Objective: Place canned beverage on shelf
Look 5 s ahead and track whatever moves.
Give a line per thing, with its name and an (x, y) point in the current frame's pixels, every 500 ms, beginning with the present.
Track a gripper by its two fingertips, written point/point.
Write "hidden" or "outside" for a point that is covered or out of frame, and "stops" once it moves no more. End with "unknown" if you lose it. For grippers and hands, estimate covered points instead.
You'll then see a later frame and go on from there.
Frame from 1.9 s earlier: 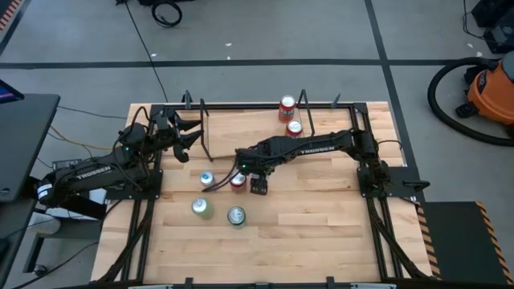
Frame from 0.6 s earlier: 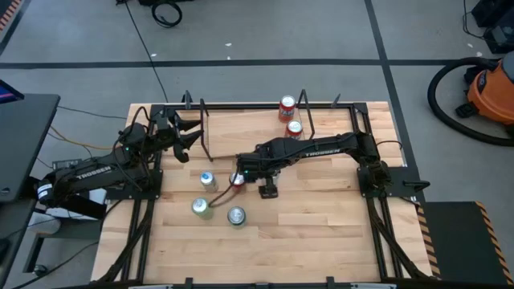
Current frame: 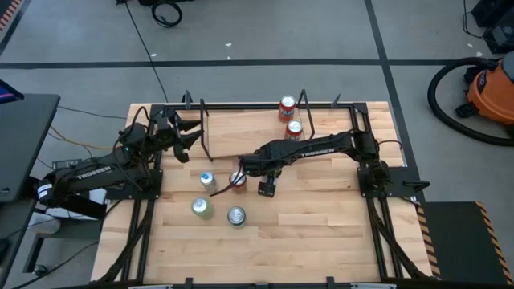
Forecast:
silver and orange can: (271, 170) hidden (261, 148) (258, 134) (260, 126) (261, 119) stops
robot's right gripper: (266, 187)/(271, 168) (266, 182)/(267, 166) (262, 161)/(258, 145) (263, 139)/(260, 123) (264, 120)/(263, 105) (265, 121)/(264, 106) (266, 121)/(265, 104) (267, 119)/(266, 102) (269, 117)/(265, 101) (269, 120)/(264, 103) (271, 117)/(265, 98)

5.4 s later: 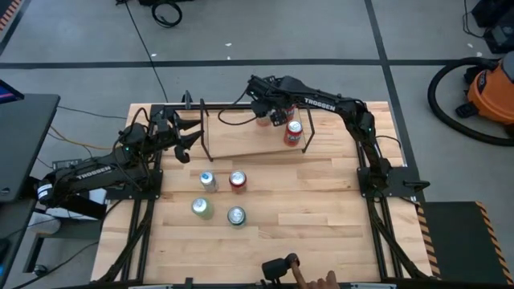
robot's left gripper: (202, 121)/(204, 130) (202, 121)/(205, 131) (208, 135)/(209, 146) (219, 147)/(221, 157) (228, 161)/(229, 172) (212, 166)/(215, 177) (207, 167)/(213, 184) (204, 168)/(211, 184) (204, 172)/(209, 186) (211, 173)/(206, 187) (215, 172)/(209, 188)
robot's right gripper: (274, 112)/(268, 93) (261, 127)/(259, 106) (255, 156)/(255, 136) (262, 162)/(263, 143) (268, 176)/(270, 157) (268, 186)/(269, 167) (268, 190)/(268, 171) stops

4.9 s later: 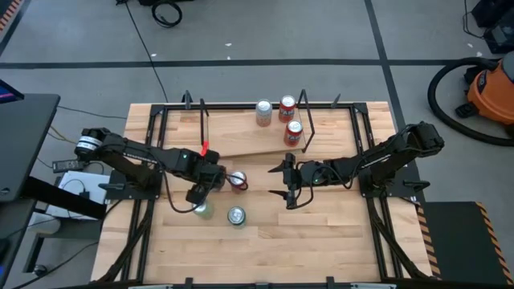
robot's left gripper: (214, 172)/(209, 187) (215, 169)/(213, 190) (208, 169)/(217, 186) (206, 174)/(216, 188) (212, 174)/(211, 187) (216, 172)/(211, 189) (212, 172)/(214, 191) (207, 174)/(219, 188) (212, 175)/(220, 187) (215, 165)/(217, 178) (237, 134)/(237, 148)

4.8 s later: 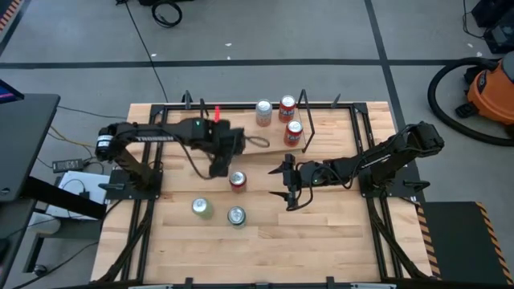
slim blue and silver can: hidden (250, 132) (265, 132) stops
robot's left gripper: (229, 143)/(228, 158) (247, 124)/(246, 138) (265, 121)/(263, 135) (267, 124)/(265, 137) (268, 124)/(266, 137) (268, 123)/(266, 136) (267, 119)/(265, 135) stops
robot's right gripper: (269, 192)/(268, 173) (281, 184)/(282, 166) (287, 177)/(289, 159) (286, 178)/(289, 160) (286, 179)/(288, 161) stops

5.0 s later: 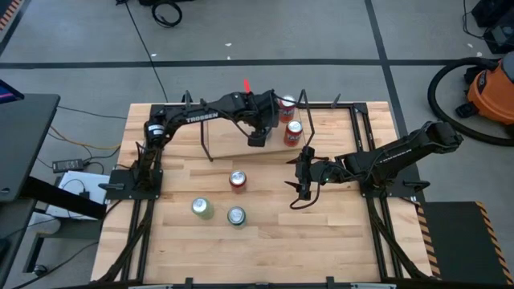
robot's left gripper: (268, 117)/(266, 133) (267, 119)/(267, 135) (270, 121)/(269, 136) (271, 118)/(270, 134) (271, 118)/(271, 134) (273, 120)/(271, 136) (278, 120)/(275, 137) (281, 114)/(278, 131) (260, 159)/(256, 177) (249, 193)/(245, 212) (248, 201)/(245, 221)

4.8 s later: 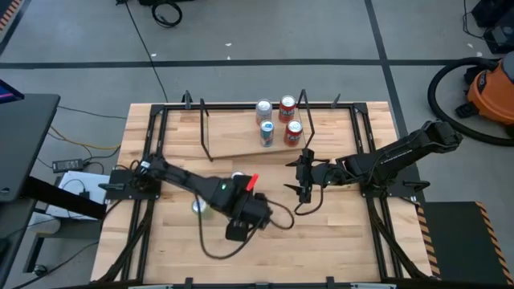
robot's left gripper: (248, 199)/(246, 219) (242, 206)/(238, 224) (240, 206)/(235, 224) (243, 205)/(236, 221) (246, 201)/(241, 219) (254, 201)/(253, 220) (263, 202)/(264, 221) (261, 202)/(258, 221) (263, 202)/(256, 217) (265, 202)/(254, 214) (267, 203)/(254, 213)

